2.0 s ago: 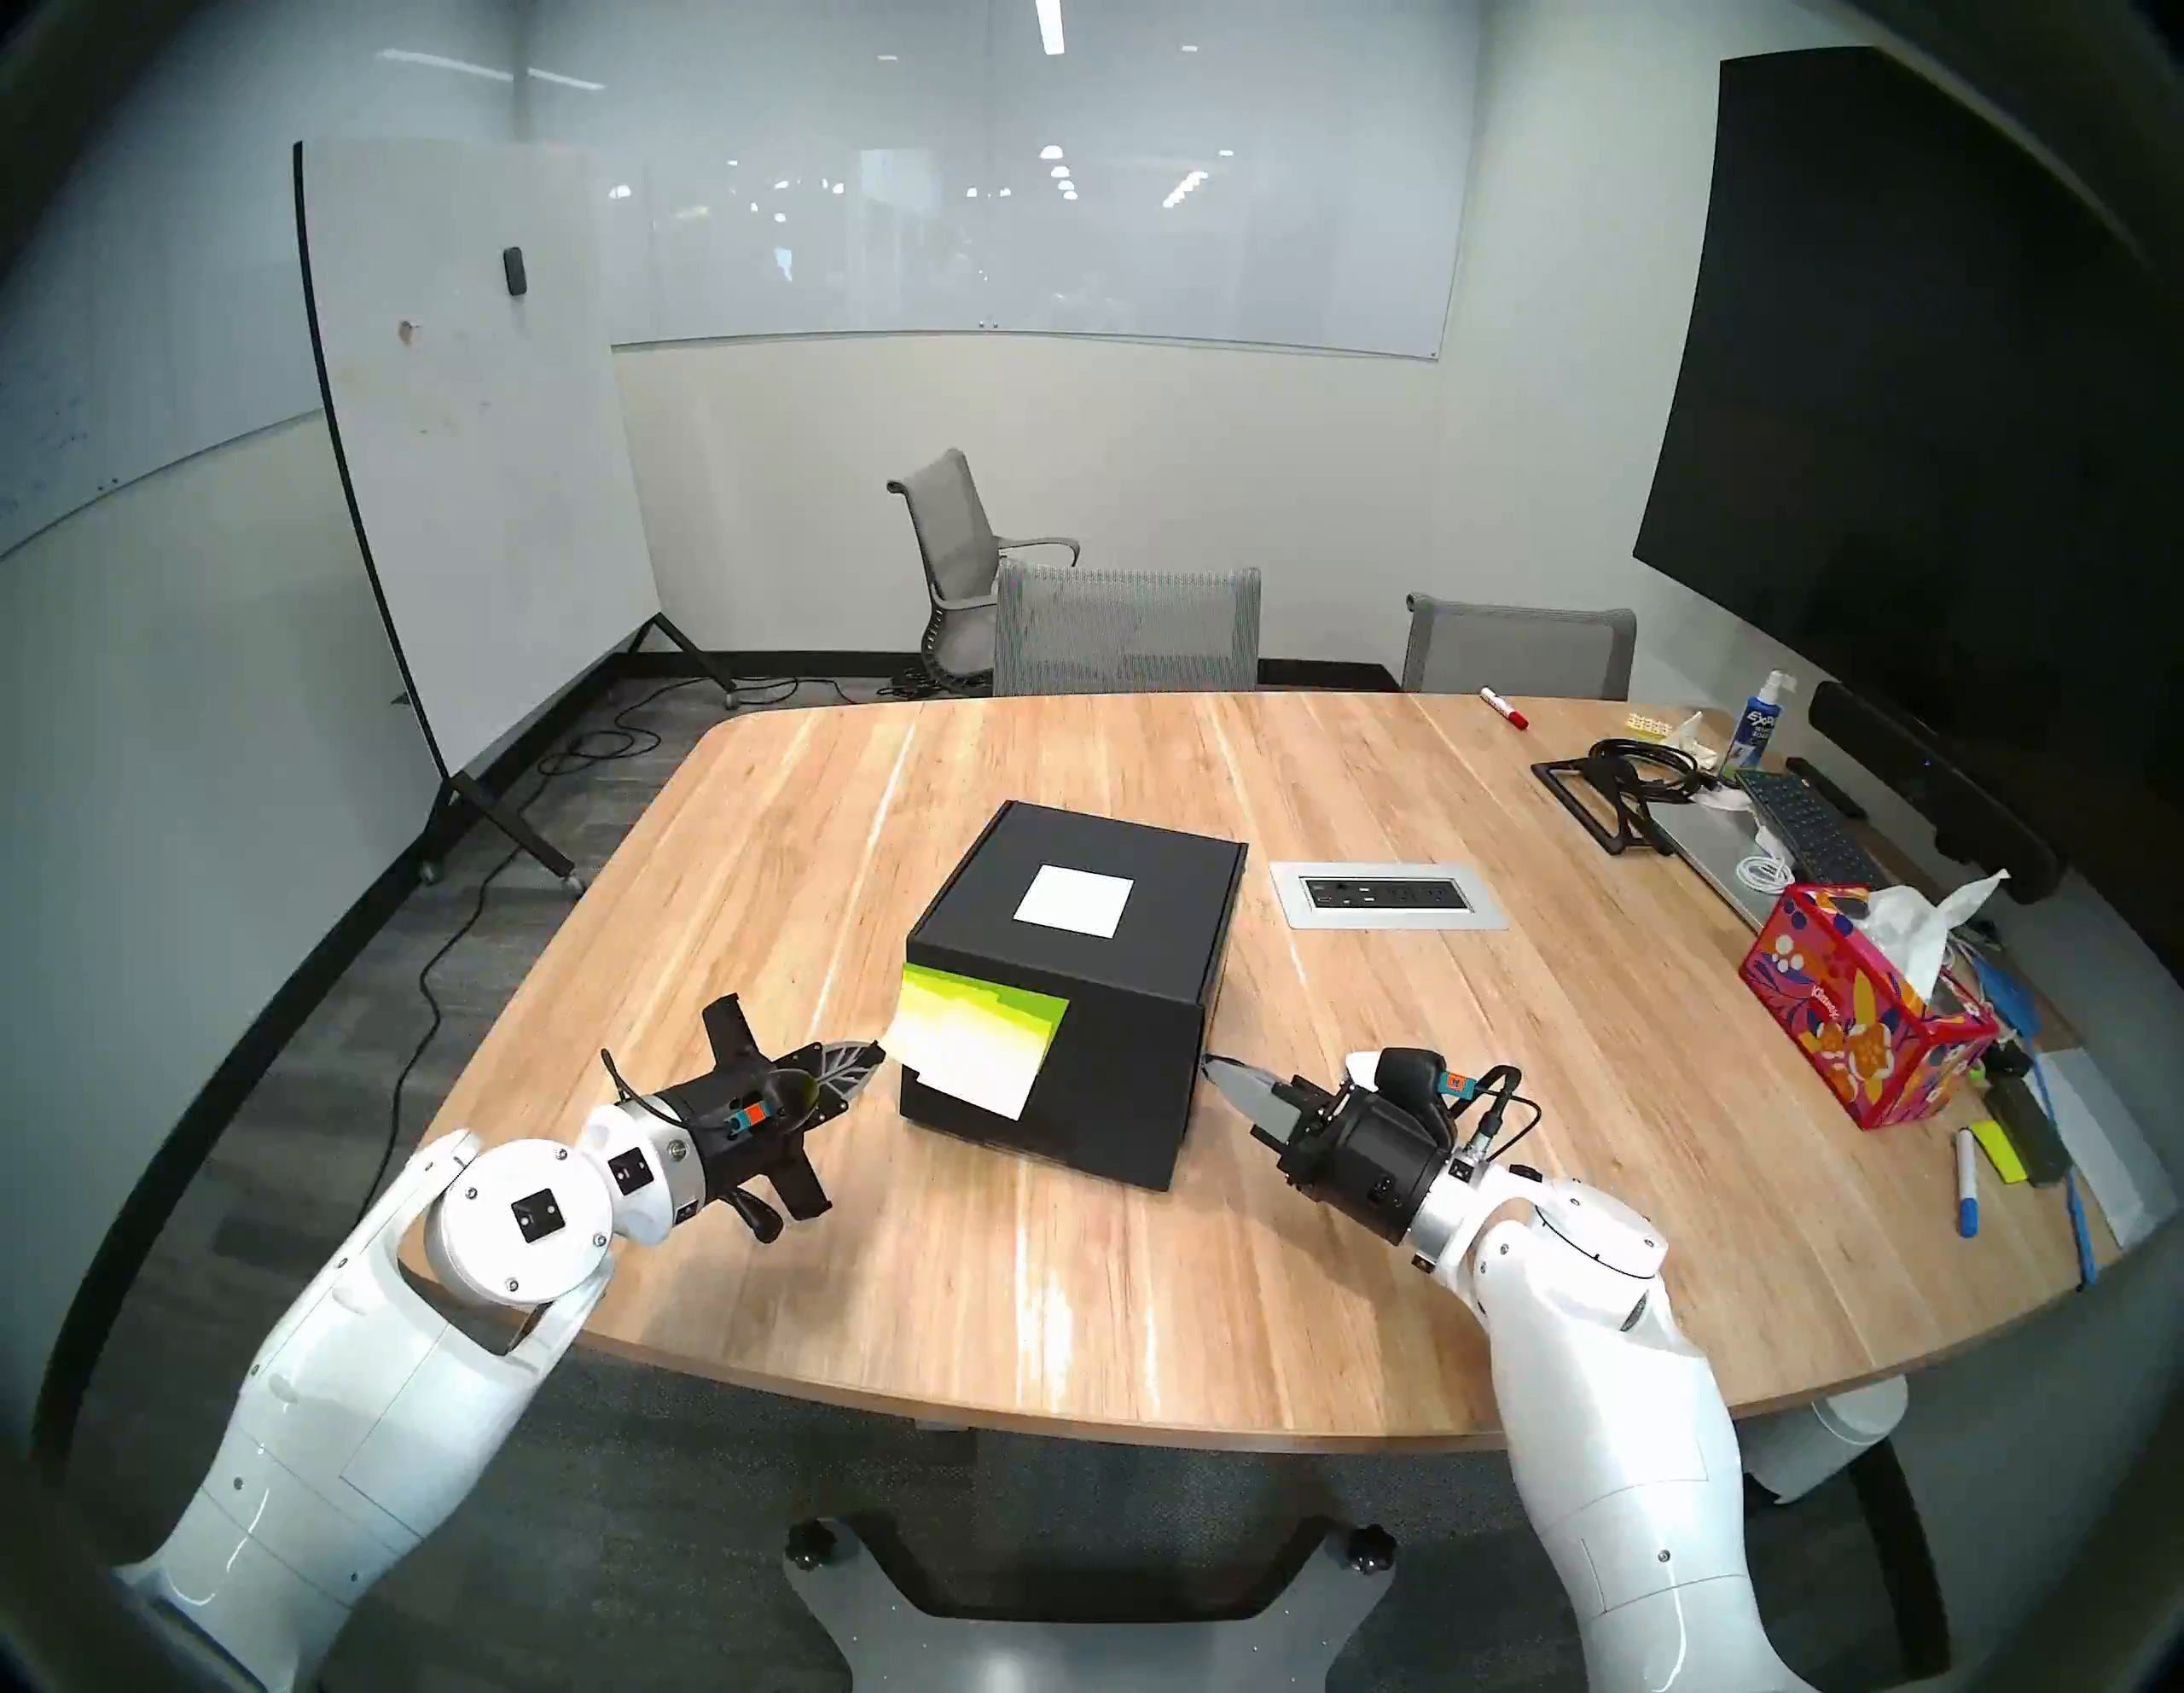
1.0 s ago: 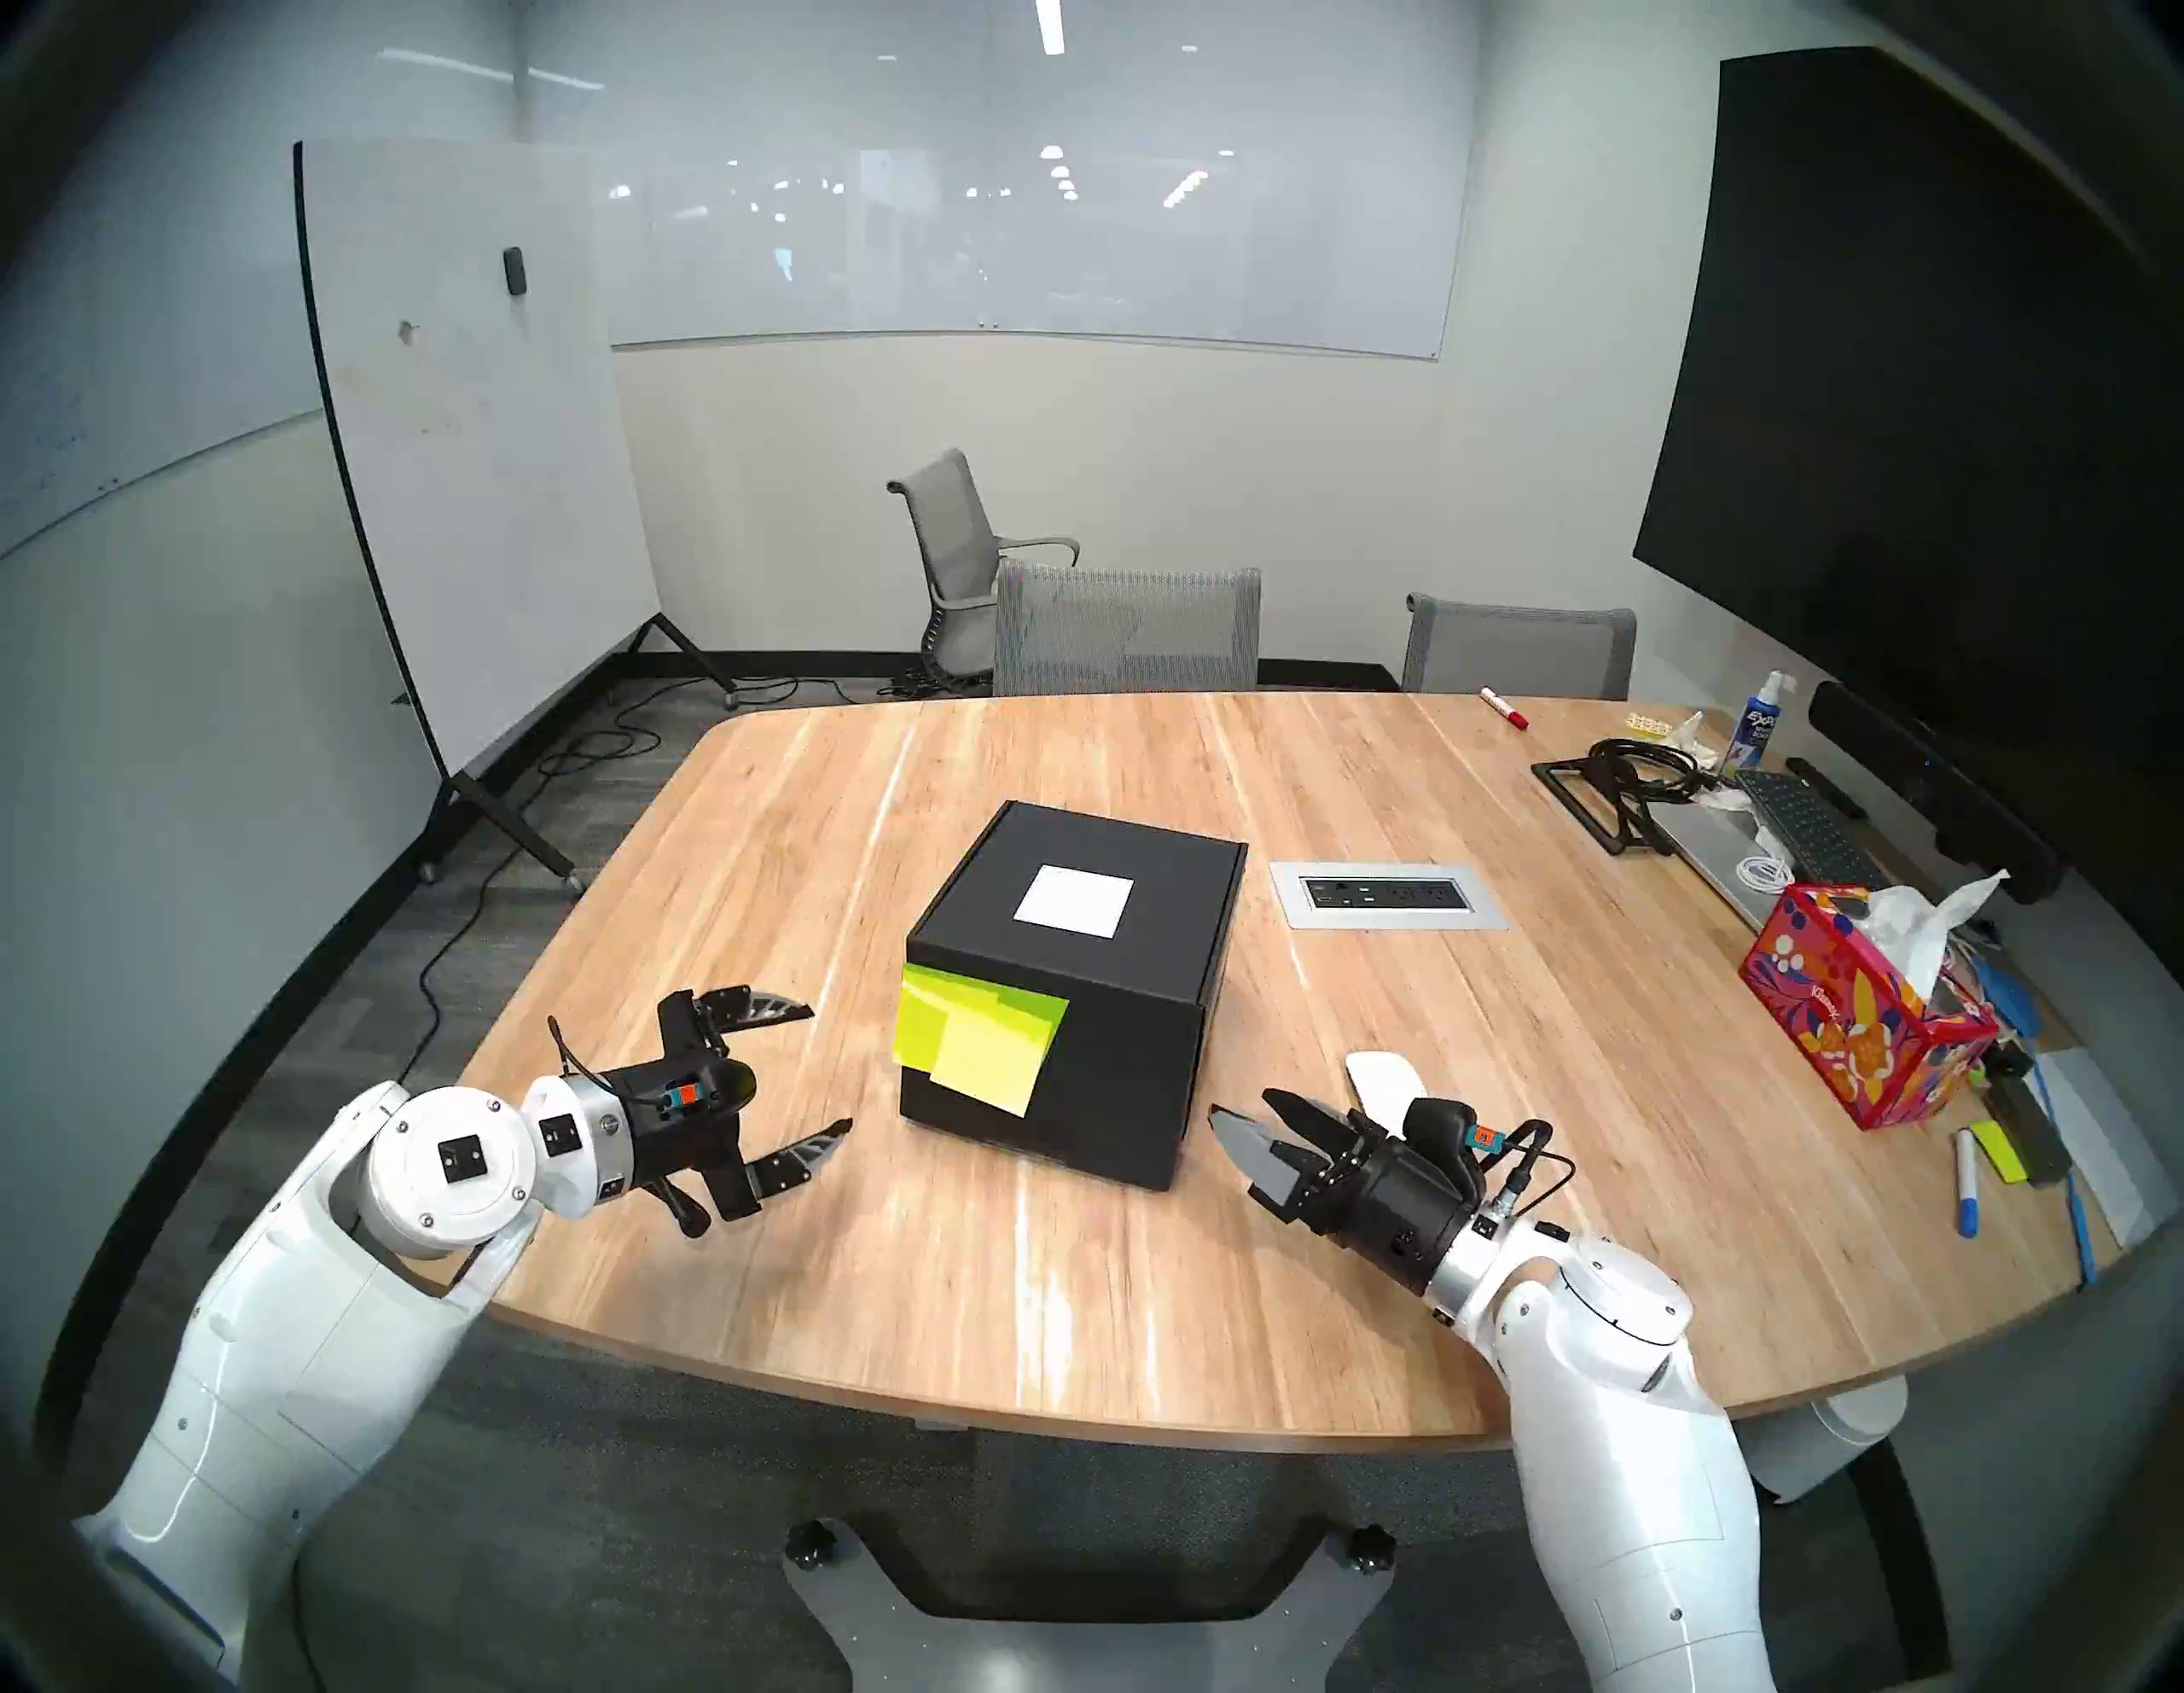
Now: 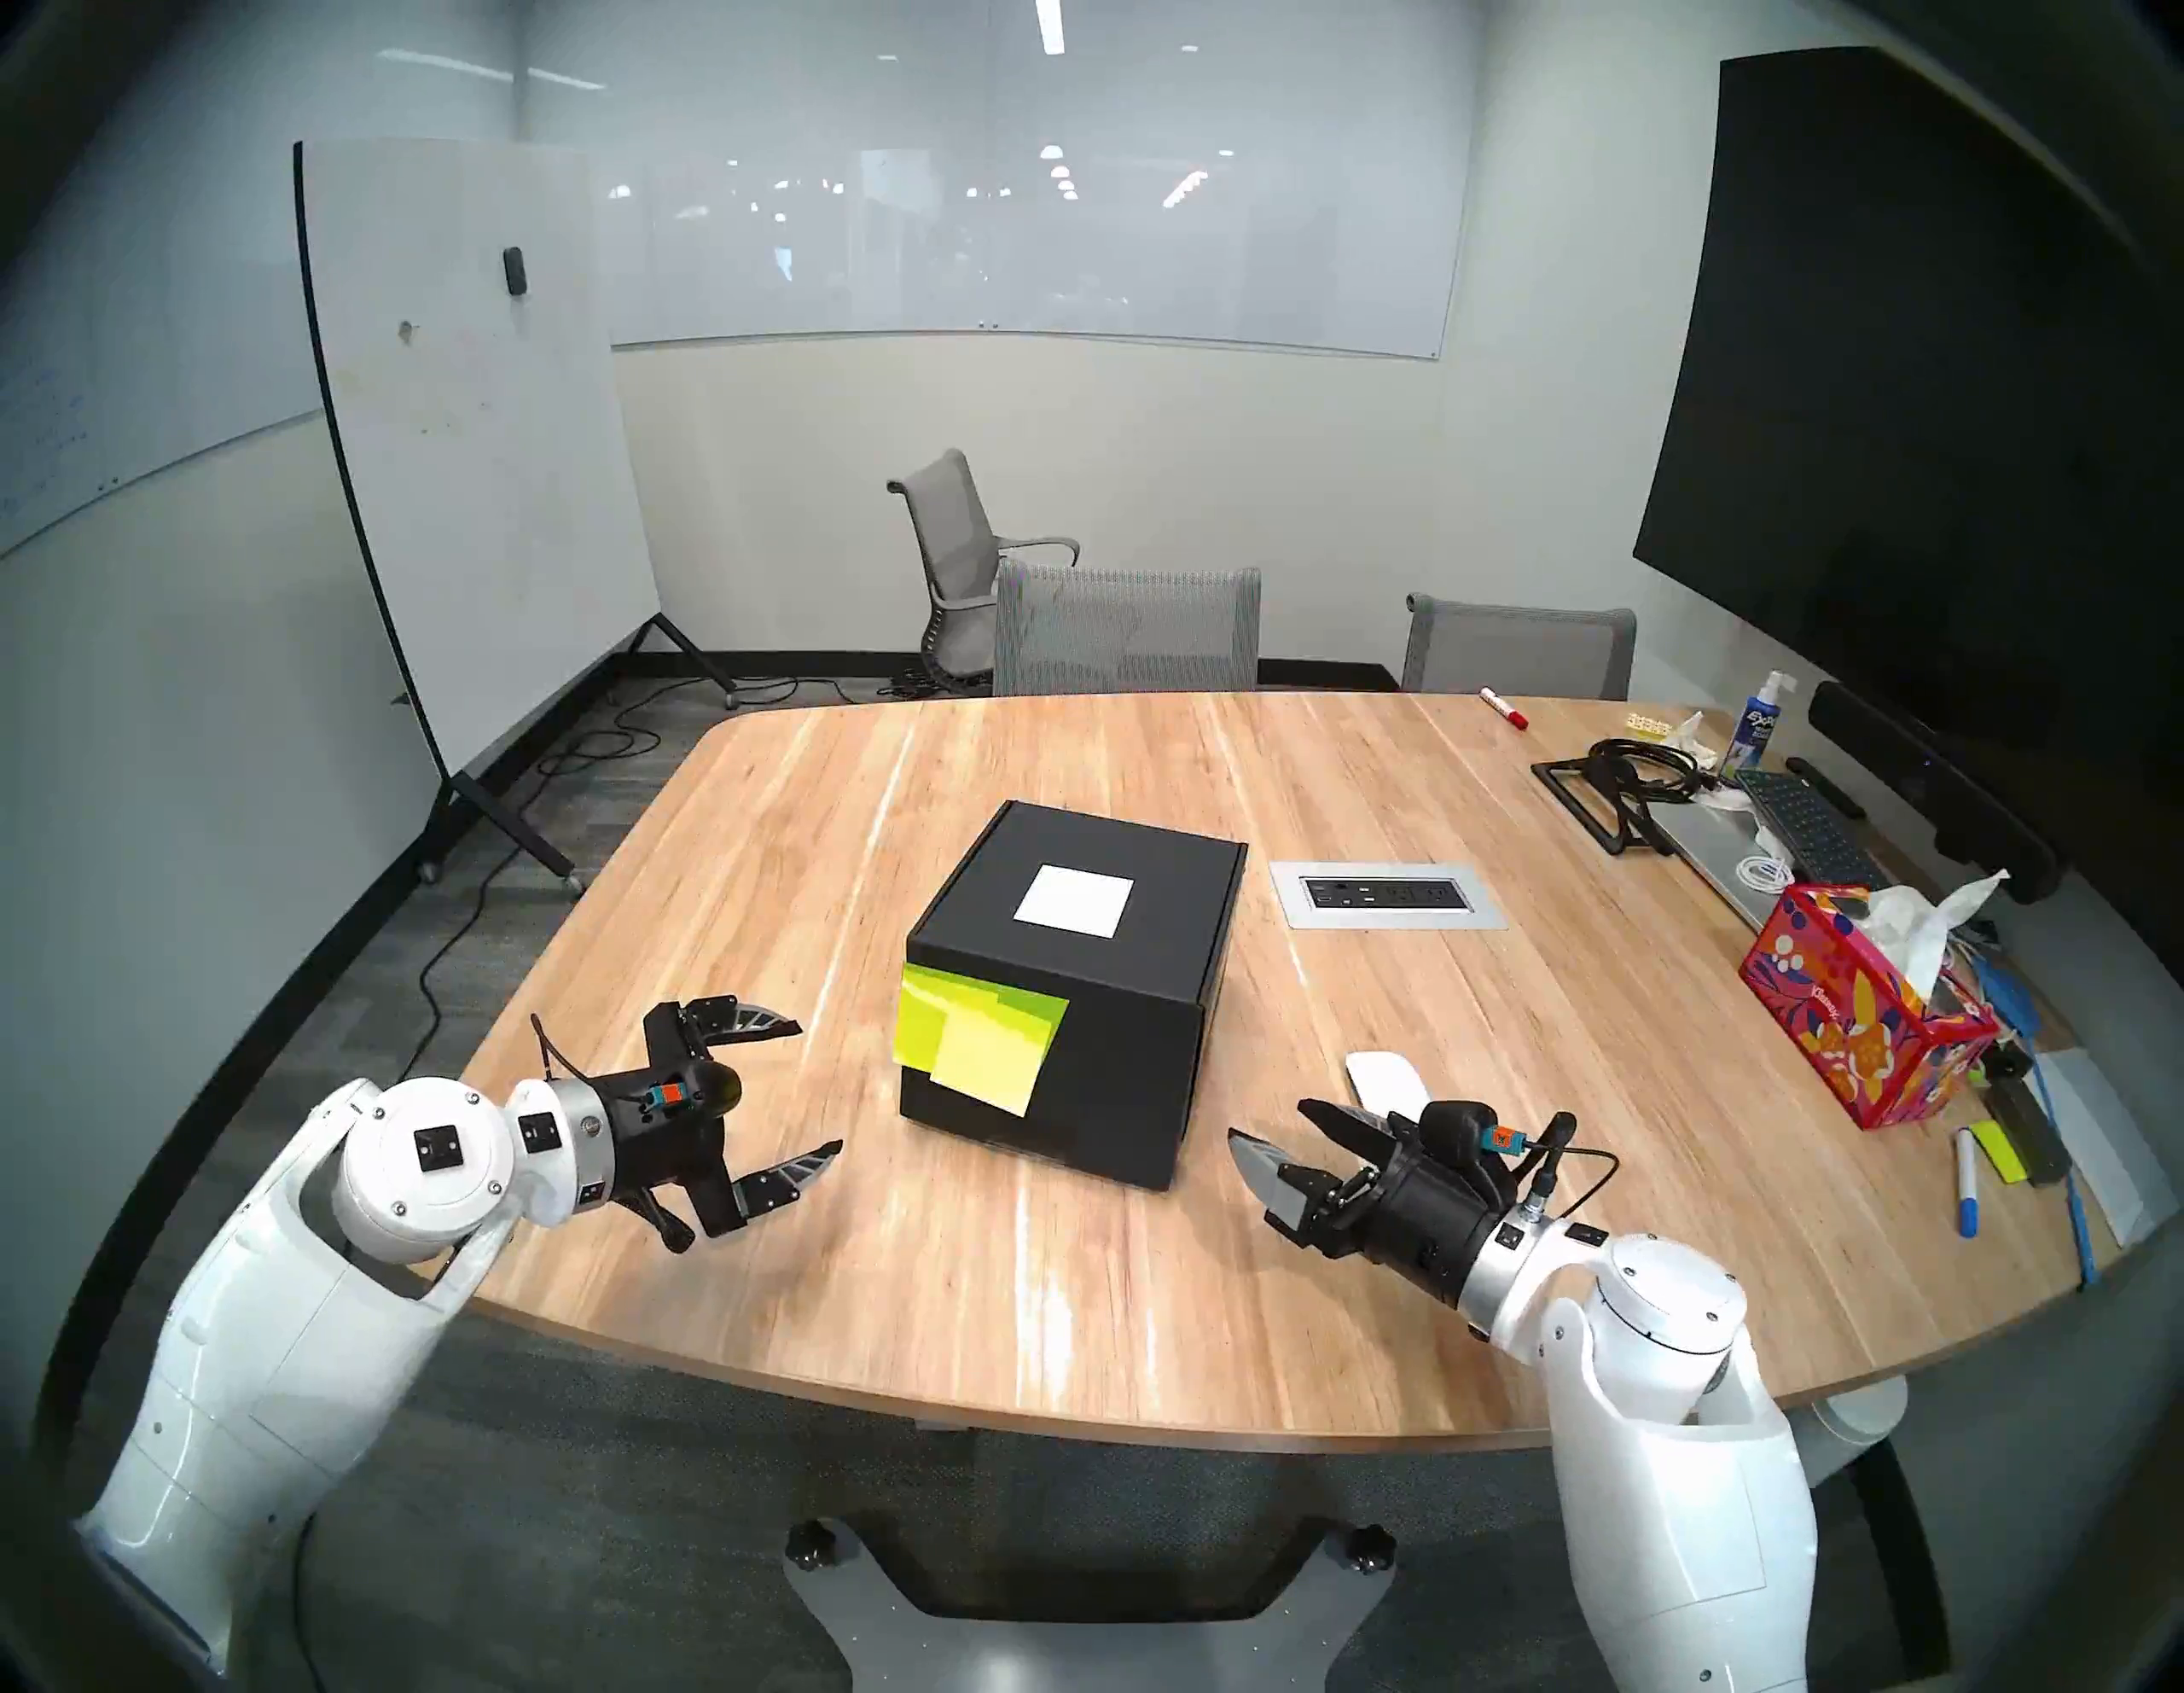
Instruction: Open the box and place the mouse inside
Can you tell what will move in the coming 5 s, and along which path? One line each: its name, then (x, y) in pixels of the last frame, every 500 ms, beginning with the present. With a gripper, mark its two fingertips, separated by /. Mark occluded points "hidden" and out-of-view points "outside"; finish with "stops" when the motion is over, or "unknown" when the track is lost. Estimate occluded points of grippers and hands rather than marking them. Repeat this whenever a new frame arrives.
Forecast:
robot's left gripper: (804, 1033)/(841, 1135) (805, 1039)/(841, 1142) (805, 1055)/(838, 1158) (817, 1068)/(858, 1173) (864, 1105)/(908, 1210) (908, 1108)/(952, 1210) (920, 1070)/(964, 1167) (923, 1063)/(959, 1159) (928, 1035)/(963, 1128) (918, 1006)/(950, 1098) (895, 996)/(929, 1088)
robot's right gripper: (1302, 1106)/(1236, 1134) (1359, 1142)/(1289, 1175) (1429, 1212)/(1344, 1236) (1441, 1240)/(1347, 1259) stops

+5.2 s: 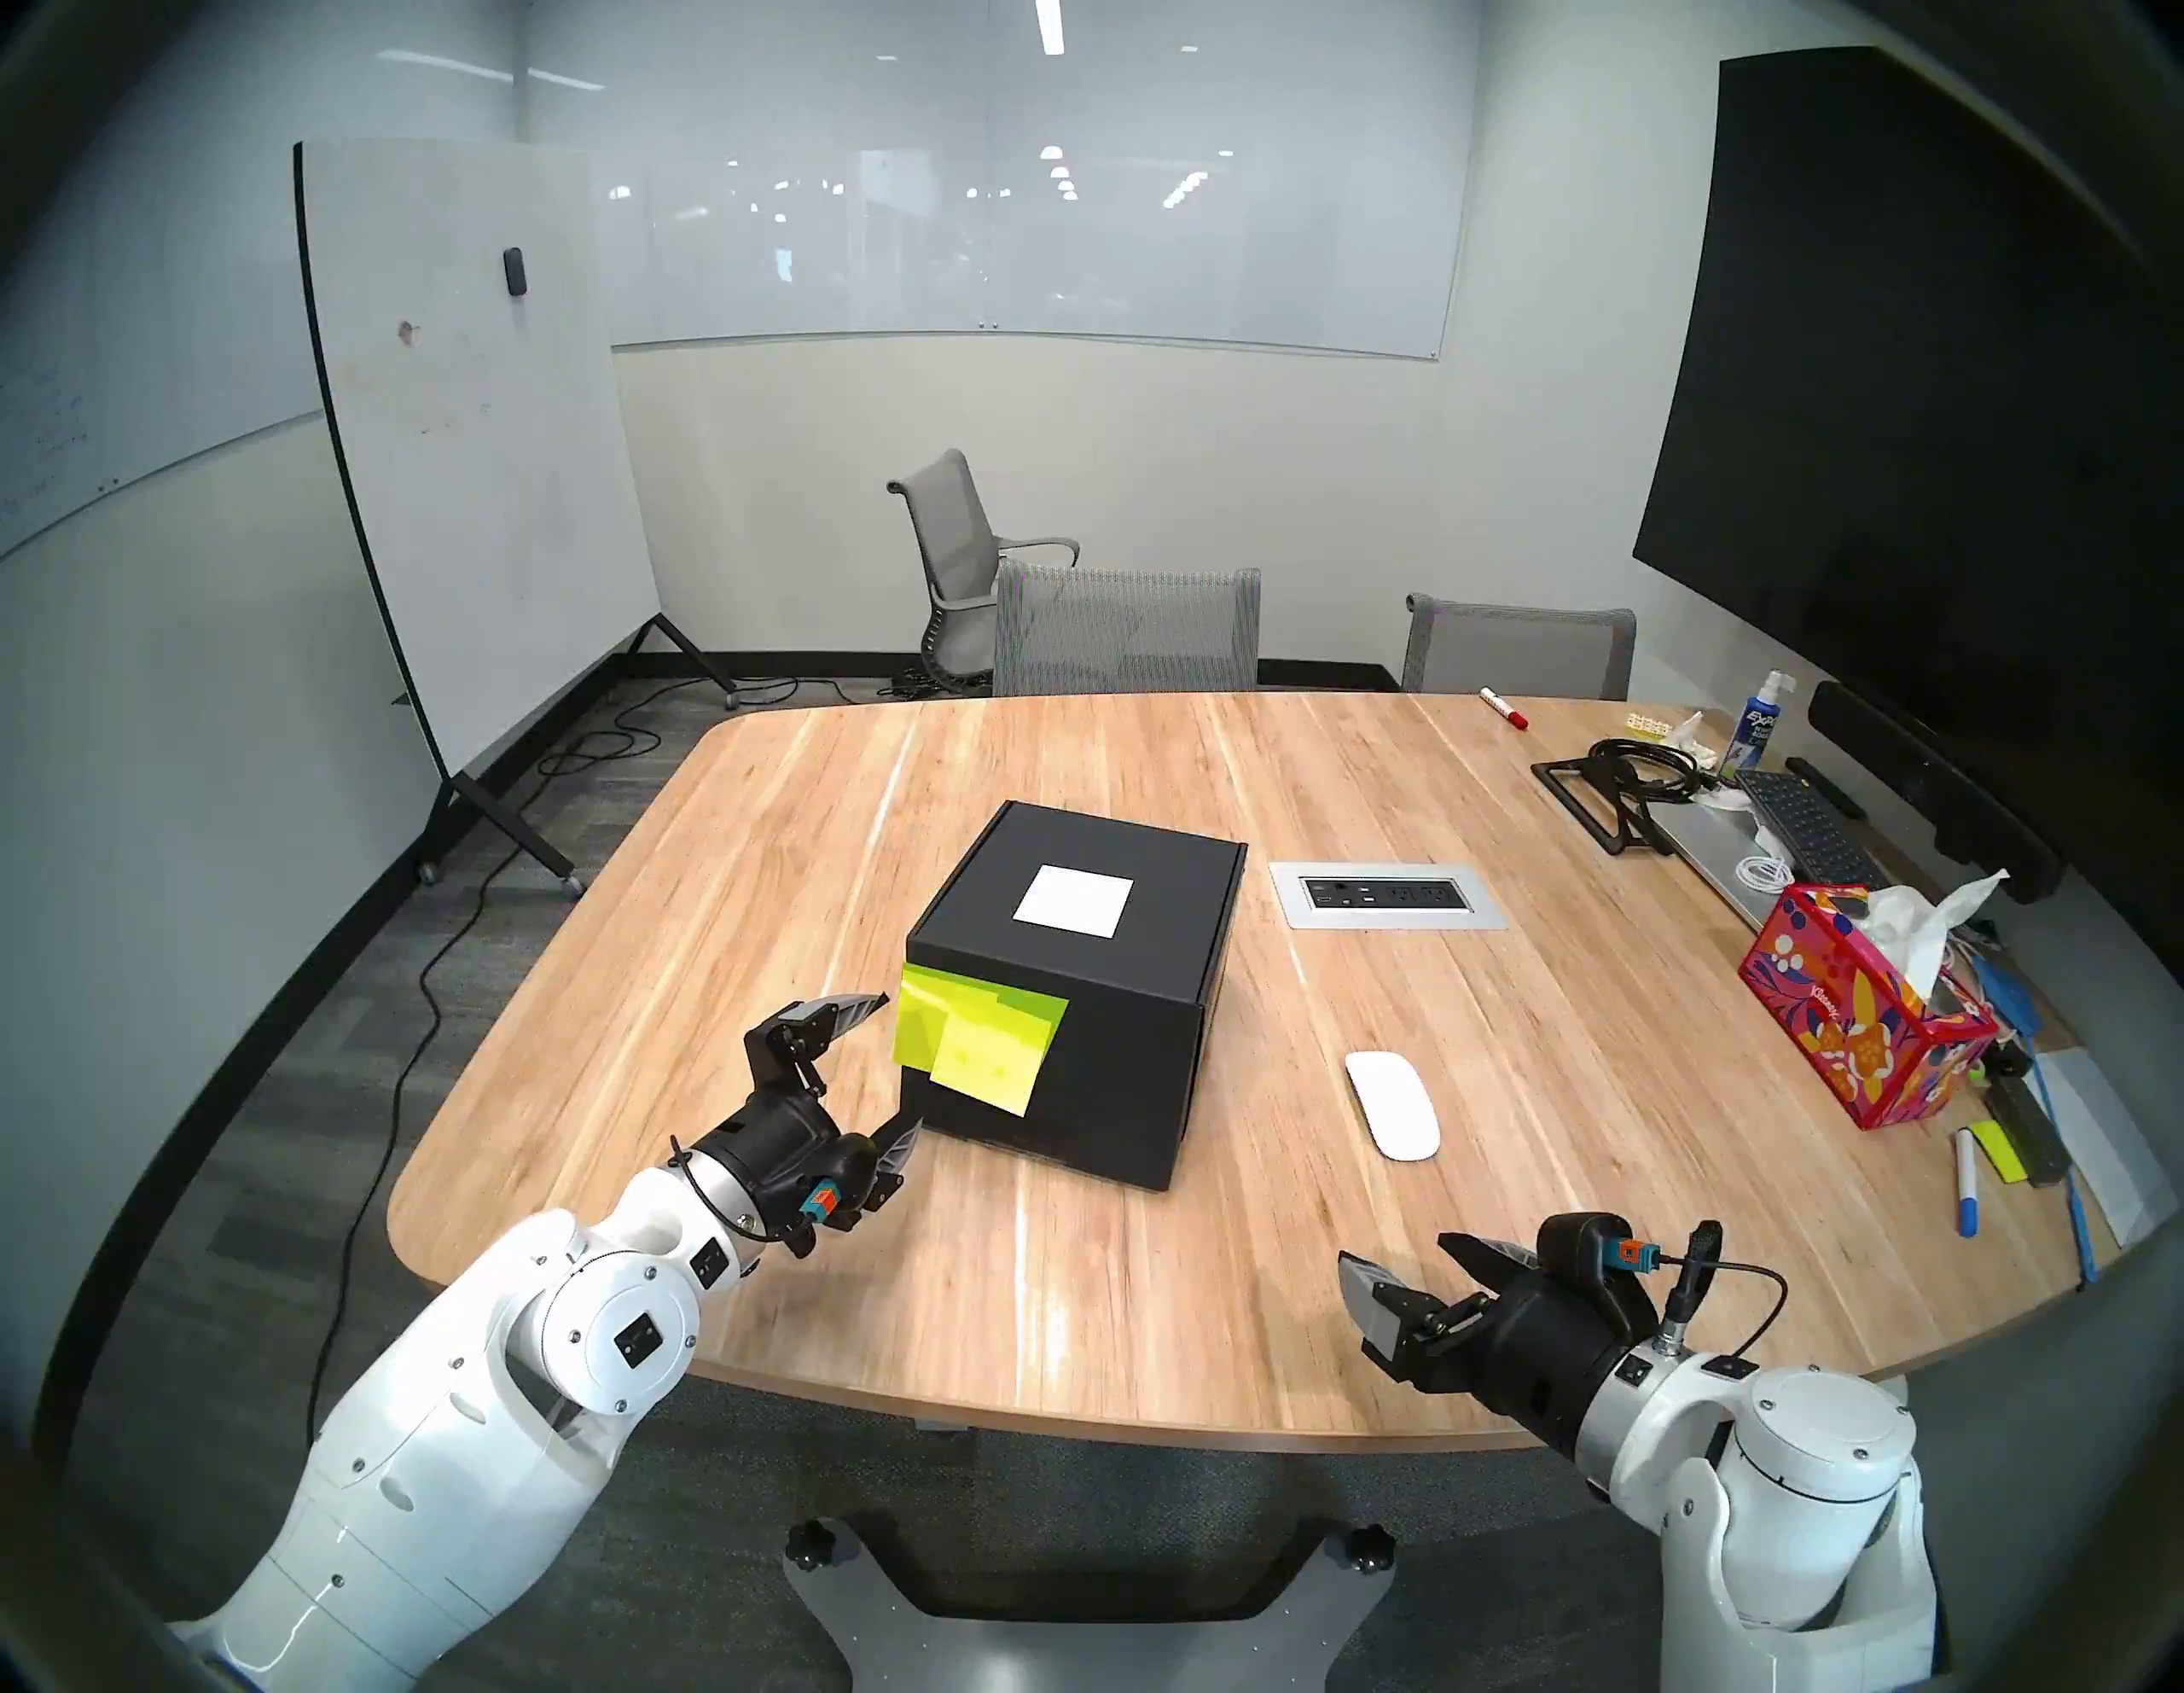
robot's left gripper: (891, 999)/(925, 1093) (886, 997)/(922, 1091) (886, 995)/(923, 1088) (886, 994)/(923, 1087) (886, 994)/(923, 1087) (886, 994)/(923, 1087) (886, 993)/(923, 1087) (877, 997)/(911, 1091) (870, 1028)/(898, 1122) (878, 1053)/(897, 1147) (906, 1069)/(916, 1164)

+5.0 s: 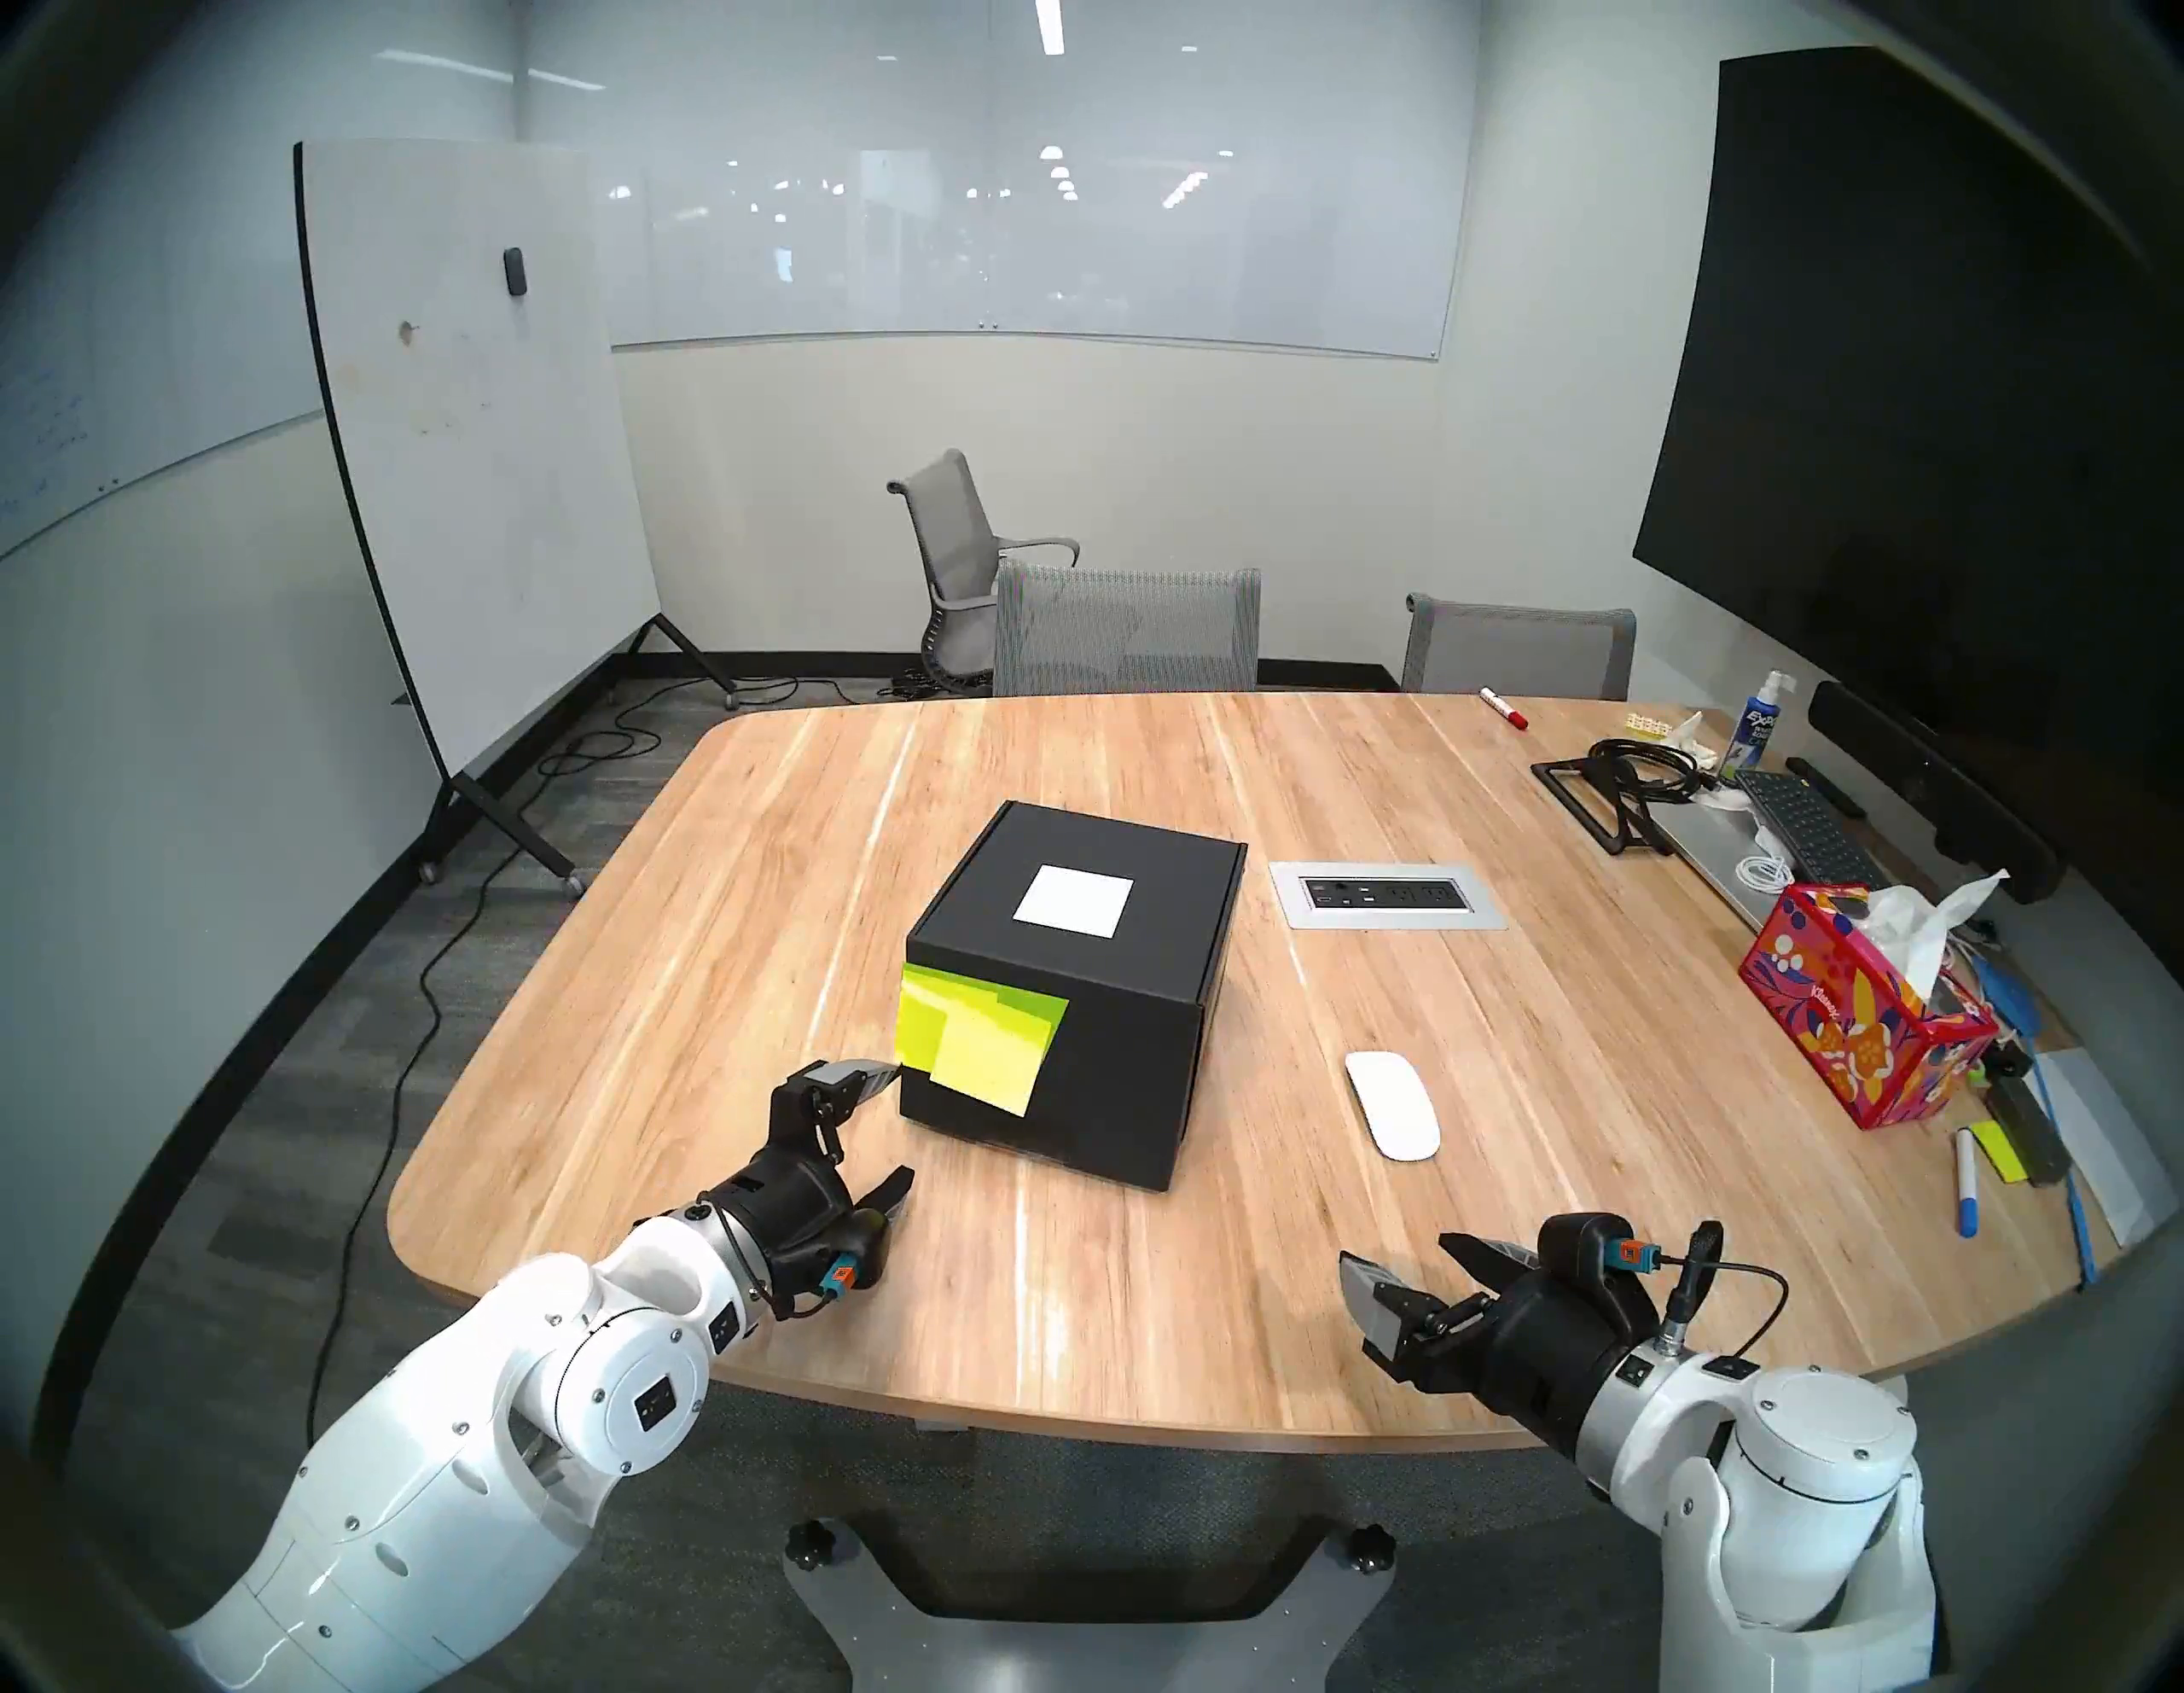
robot's left gripper: (906, 1069)/(916, 1164) (920, 1058)/(928, 1153) (921, 1063)/(925, 1158) (873, 1055)/(882, 1152) (862, 1053)/(873, 1152) (860, 1057)/(871, 1156) (846, 1067)/(862, 1167) (861, 1064)/(882, 1164) (864, 1089)/(886, 1191) (871, 1104)/(893, 1207) (888, 1105)/(919, 1206)

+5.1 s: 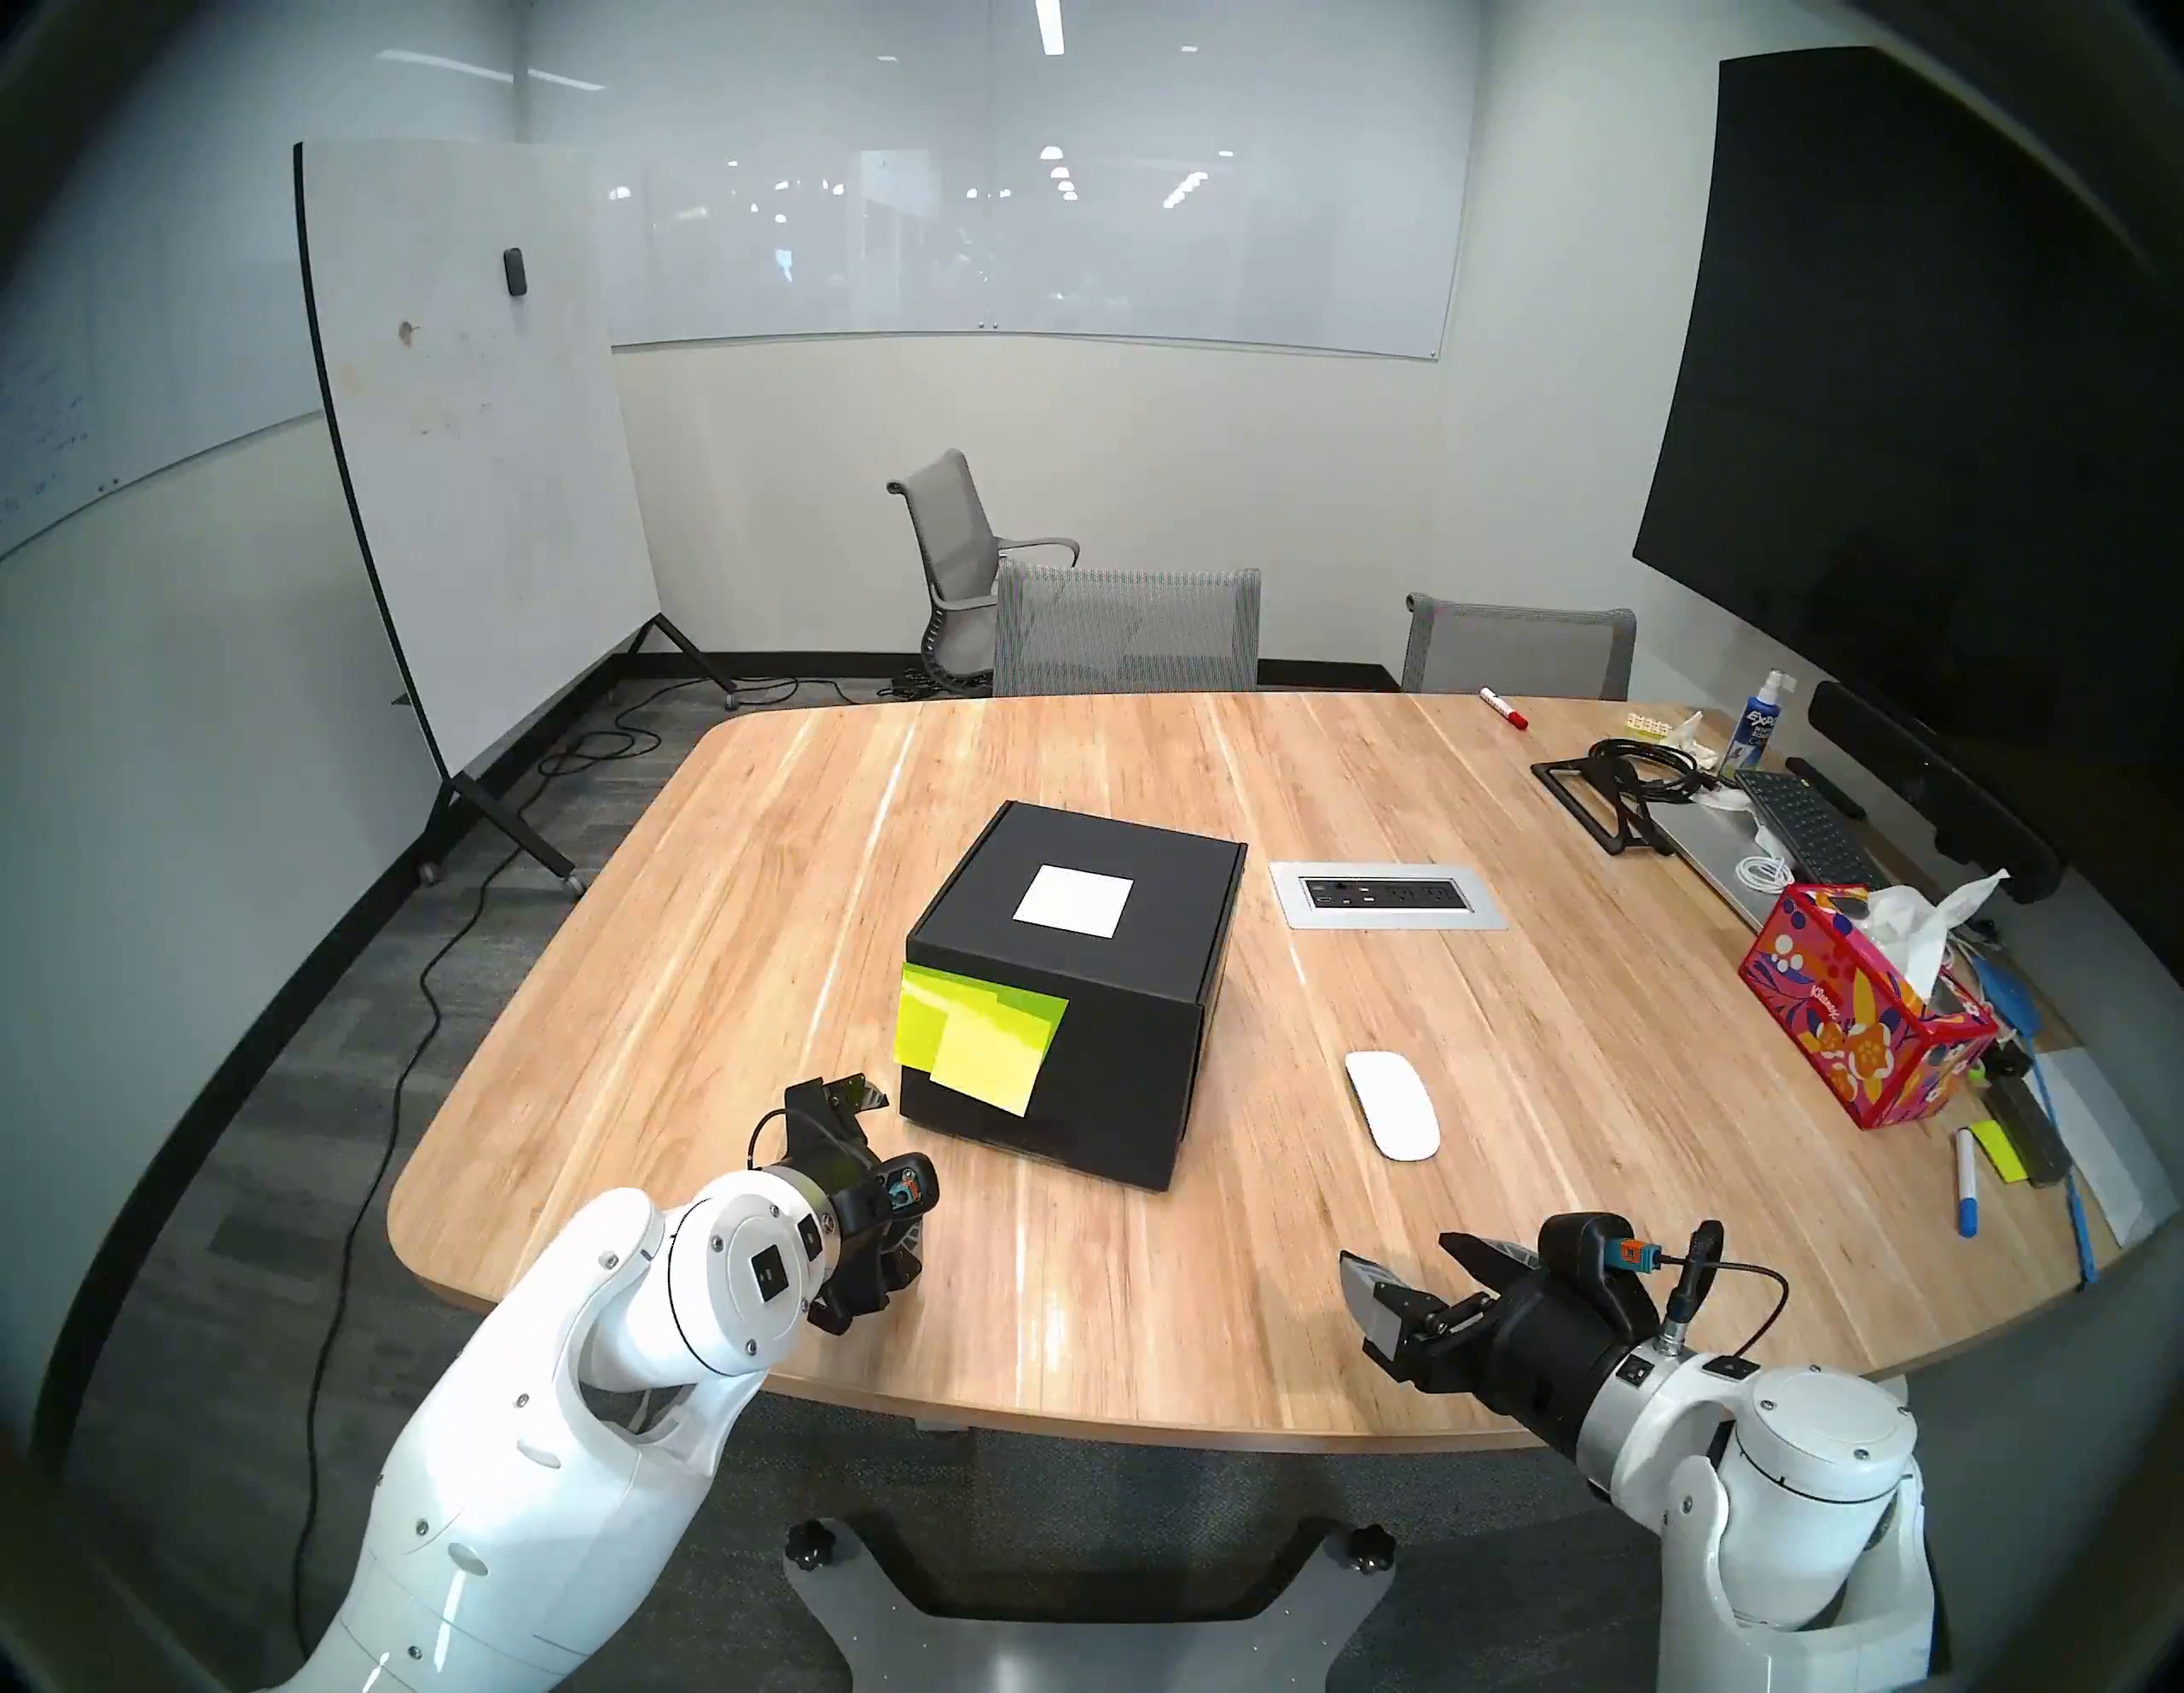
robot's left gripper: (890, 1103)/(922, 1202) (903, 1078)/(941, 1172) (900, 1063)/(944, 1152) (865, 1065)/(912, 1154) (863, 1078)/(903, 1171) (893, 1086)/(934, 1181) (918, 1077)/(960, 1166) (927, 1065)/(972, 1151) (938, 1063)/(980, 1147) (919, 1073)/(950, 1165) (939, 1058)/(965, 1151)

